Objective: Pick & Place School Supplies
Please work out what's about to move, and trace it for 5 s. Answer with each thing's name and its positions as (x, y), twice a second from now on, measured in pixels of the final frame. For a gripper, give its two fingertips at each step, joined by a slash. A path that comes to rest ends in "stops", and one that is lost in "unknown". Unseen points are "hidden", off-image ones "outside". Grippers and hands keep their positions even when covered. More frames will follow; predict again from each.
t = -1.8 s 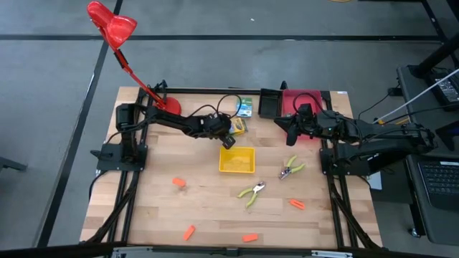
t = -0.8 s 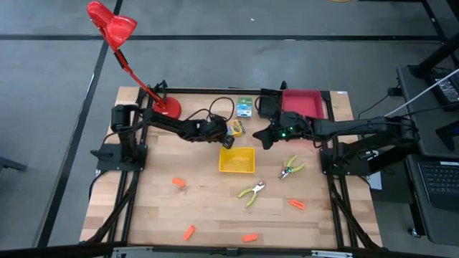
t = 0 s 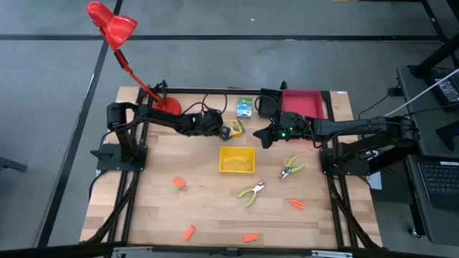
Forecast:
yellow and green package: (232, 129) (232, 128) (232, 128) (232, 128) (231, 128) (230, 127) (229, 127) (228, 126) (236, 122) (249, 119) (272, 117)
robot's left gripper: (221, 128)/(221, 128) (219, 130)/(219, 130) (219, 131)/(219, 131) (219, 131)/(219, 131) (220, 131)/(220, 131) (220, 133)/(220, 133) (220, 133)/(220, 133) (220, 135)/(220, 135) (220, 133)/(220, 133) (203, 124)/(203, 124) (208, 122)/(208, 122)
robot's right gripper: (253, 134)/(255, 133) (252, 137)/(254, 136) (244, 135)/(247, 135) (246, 131)/(250, 131) (242, 128)/(246, 128) (242, 128)/(245, 127) (239, 128)/(243, 127) (235, 128)/(237, 128) (234, 130)/(234, 130) (245, 116)/(246, 116) (289, 105)/(289, 105)

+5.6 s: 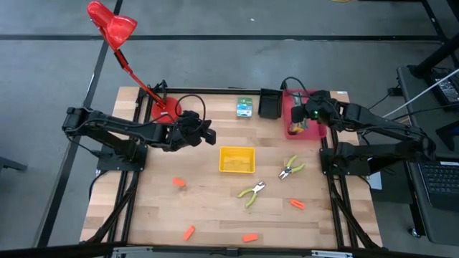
yellow and green package: (299, 116) (301, 120) (304, 123) (304, 125) stops
robot's left gripper: (211, 121)/(211, 121) (212, 121)/(212, 121) (213, 123)/(213, 123) (213, 123)/(213, 123) (215, 123)/(215, 123) (215, 123)/(215, 123) (215, 123)/(215, 123) (216, 123)/(216, 123) (216, 123)/(216, 123) (217, 119)/(218, 120) (208, 112)/(213, 118)
robot's right gripper: (303, 105)/(303, 105) (306, 113)/(306, 113) (300, 123)/(300, 123) (299, 124)/(299, 124) (295, 128)/(295, 128) (284, 126)/(289, 125) (280, 128)/(283, 127) (294, 127)/(298, 127) (300, 121)/(303, 121) (268, 122)/(270, 120) (253, 123)/(254, 120)

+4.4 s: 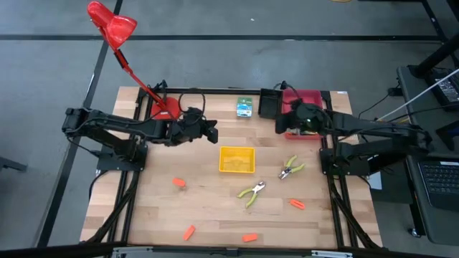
blue and green box: (245, 107) (245, 107) (245, 107) (245, 107) (245, 107) (243, 111) (254, 113) (289, 102) (301, 110) stops
robot's left gripper: (217, 121)/(217, 121) (213, 114)/(217, 120) (204, 116)/(209, 122) (203, 115)/(208, 121) (194, 108)/(200, 114) (195, 109)/(200, 115) (195, 109)/(201, 115) (197, 110)/(202, 116) (199, 109)/(204, 115) (199, 110)/(205, 116) (195, 119)/(200, 125)
robot's right gripper: (272, 117)/(274, 116) (255, 126)/(256, 123) (245, 121)/(246, 117) (247, 119)/(249, 112) (248, 116)/(249, 113) (246, 119)/(246, 118) (254, 112)/(254, 112) (299, 100)/(299, 100) (313, 113)/(313, 113) (294, 122)/(298, 120) (275, 153)/(278, 151)

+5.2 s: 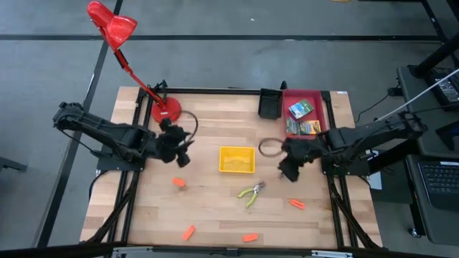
small green-handled pliers: (290, 168) hidden hidden hidden hidden hidden hidden hidden hidden hidden (295, 183)
robot's right gripper: (279, 169)/(280, 165) (294, 172)/(297, 168) (296, 174)/(297, 168) (294, 173)/(294, 172) (282, 172)/(282, 172) (292, 172)/(297, 164) (299, 175)/(303, 167) (288, 180)/(289, 179) (282, 179)/(284, 177) (289, 188)/(297, 182) (293, 188)/(300, 184)

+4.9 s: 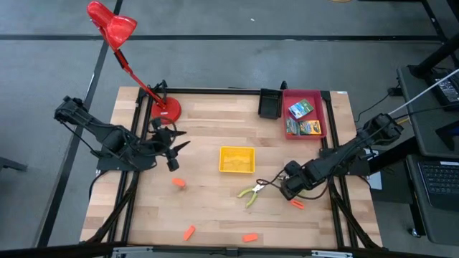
small green-handled pliers: (295, 183) (294, 180) (275, 173) (253, 156) (235, 157) (244, 136) (261, 107) (270, 92) (268, 97) (266, 102) (265, 105)
robot's left gripper: (187, 133)/(190, 141) (181, 126)/(185, 134) (182, 126)/(185, 134) (182, 128)/(186, 136) (188, 134)/(192, 141) (189, 132)/(194, 140) (189, 126)/(194, 133) stops
robot's right gripper: (293, 188)/(300, 183) (292, 187)/(296, 185) (276, 183)/(277, 182) (251, 164)/(252, 162) (234, 166)/(235, 164) (236, 157)/(237, 155) (258, 105)/(259, 104) (266, 98)/(268, 98) (263, 103)/(271, 103) (259, 133)/(263, 130) (260, 182)/(259, 178)

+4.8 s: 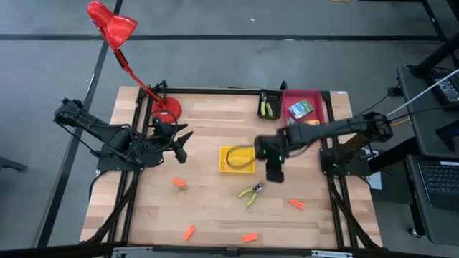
green-handled pliers: (252, 193) (252, 193) (252, 193) (252, 193) (252, 195) (250, 172) (268, 104) (271, 94) (276, 98) (273, 102) (273, 103)
yellow basket: (237, 160) (236, 159) (235, 158) (231, 157) (219, 155) stops
robot's left gripper: (188, 125)/(194, 131) (191, 130)/(195, 137) (192, 134)/(196, 140) (192, 135)/(196, 141) (193, 134)/(197, 141) (192, 132)/(197, 138) (197, 133)/(201, 139) (201, 135)/(206, 142) (204, 137)/(209, 143) (221, 149)/(223, 152) (225, 158)/(227, 160)
robot's right gripper: (267, 170)/(267, 166) (261, 193)/(259, 189) (256, 195)/(253, 186) (258, 196)/(254, 187) (258, 195)/(256, 190) (253, 175)/(254, 170) (268, 114)/(271, 113) (270, 105)/(273, 104) (268, 107)/(273, 106) (266, 112)/(270, 110) (269, 116)/(272, 114)

